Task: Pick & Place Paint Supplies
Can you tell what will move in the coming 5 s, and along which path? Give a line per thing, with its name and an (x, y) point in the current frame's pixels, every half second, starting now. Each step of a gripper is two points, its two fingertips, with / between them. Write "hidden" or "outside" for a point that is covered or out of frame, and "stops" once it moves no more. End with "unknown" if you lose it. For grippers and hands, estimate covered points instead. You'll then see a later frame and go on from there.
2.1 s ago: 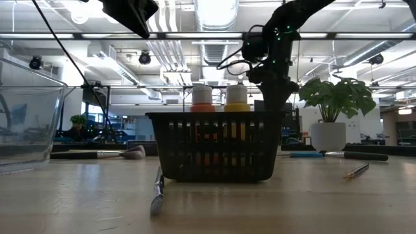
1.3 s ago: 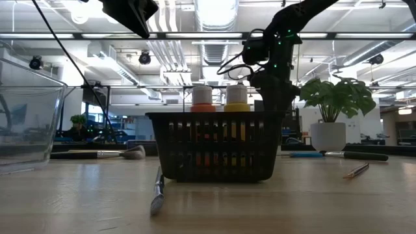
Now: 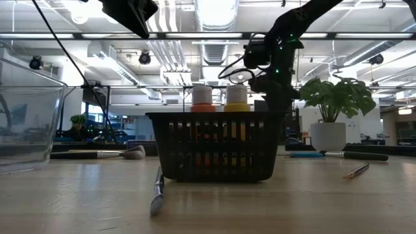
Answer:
green paint bottle: (270, 148) (272, 60) (273, 7) hidden hidden hidden hidden (214, 0) (221, 5) (231, 14) (229, 49)
robot's left gripper: (148, 39)/(146, 38) (158, 33)/(156, 32) outside outside outside outside outside outside outside outside (217, 27)/(203, 17)
robot's right gripper: (272, 122)/(276, 122) (265, 68)/(268, 71) outside outside outside outside outside outside outside outside outside

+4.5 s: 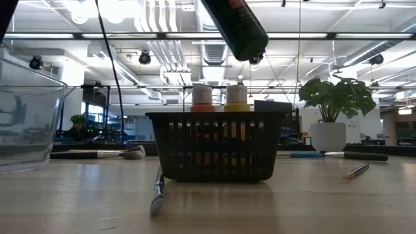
green paint bottle: (231, 14) (229, 49) (237, 82) (236, 95) (229, 109) (225, 120) (226, 122) (231, 121) (241, 121) stops
robot's left gripper: outside (217, 27)/(203, 17) (230, 56)/(217, 49) (226, 68)/(212, 62) (223, 78)/(207, 72) (227, 88)/(208, 82) (234, 86)/(216, 80) (238, 84)/(224, 80) (247, 82)/(233, 78) stops

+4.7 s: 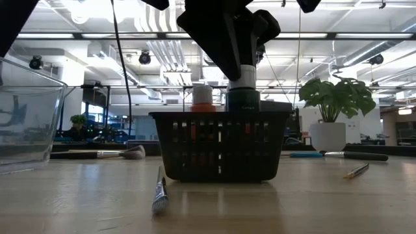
purple paint bottle: (149, 148) (149, 148) (149, 148) (149, 148) (149, 148) (149, 148) (149, 148) (149, 148) (149, 148) (149, 148) (152, 135)
black-handled fan brush: (99, 154) (99, 154) (99, 154) (99, 154) (99, 154) (99, 154) (99, 154) (99, 154) (99, 154) (99, 154) (107, 152)
robot's left gripper: (249, 82)/(235, 78) (249, 82)/(235, 78) (251, 80)/(237, 75) (257, 80)/(233, 72) (261, 74)/(238, 65) (223, 42)/(204, 35) (168, 61)/(165, 58) (144, 121)/(142, 120) (143, 137)/(141, 140) (136, 148)/(134, 151) (135, 150)/(134, 152)

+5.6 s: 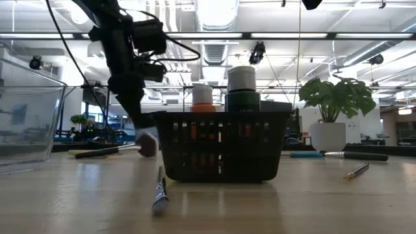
purple paint bottle: (156, 120) (148, 121) (151, 131) (155, 141) (157, 147) stops
black-handled fan brush: (118, 149) (114, 150) (112, 152) (110, 153) stops
robot's left gripper: (140, 125)/(140, 125) (132, 126)/(132, 126) (130, 126)/(129, 127) (124, 128)/(120, 123) (156, 113)/(156, 116) (157, 111)/(159, 113) (166, 77)/(164, 78) (159, 112)/(150, 110) (174, 125)/(165, 126) (180, 131)/(172, 133) (176, 149)/(168, 149)

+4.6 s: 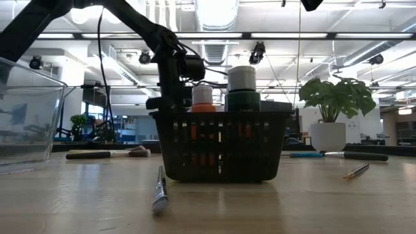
purple paint bottle: (158, 147) (158, 148) (155, 148) (152, 148) (151, 147) (154, 145) (154, 135) (166, 56) (135, 14) (145, 49) (155, 81)
robot's left gripper: (181, 132)/(173, 135) (175, 150)/(167, 151) (173, 138)/(167, 138) (164, 137)/(155, 136) (157, 146)/(146, 145) (162, 152)/(153, 153) (168, 138)/(163, 139) (184, 45)/(179, 41) outside (160, 25)/(152, 17) (161, 66)/(162, 64)

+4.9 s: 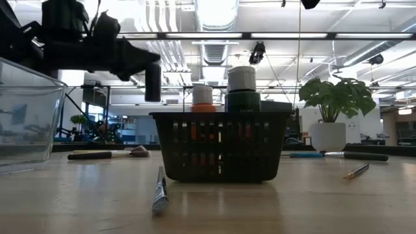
purple paint bottle: (153, 77) (164, 97) (169, 121) (167, 128) (165, 133) stops
robot's left gripper: (161, 60)/(161, 57) (166, 80)/(170, 78) (172, 101)/(177, 100) (170, 110)/(175, 109) (168, 117)/(173, 116) (168, 125)/(174, 123) (162, 129)/(176, 125) (166, 100)/(179, 94) (165, 68)/(167, 65) (163, 92)/(158, 91) (166, 110)/(160, 111)

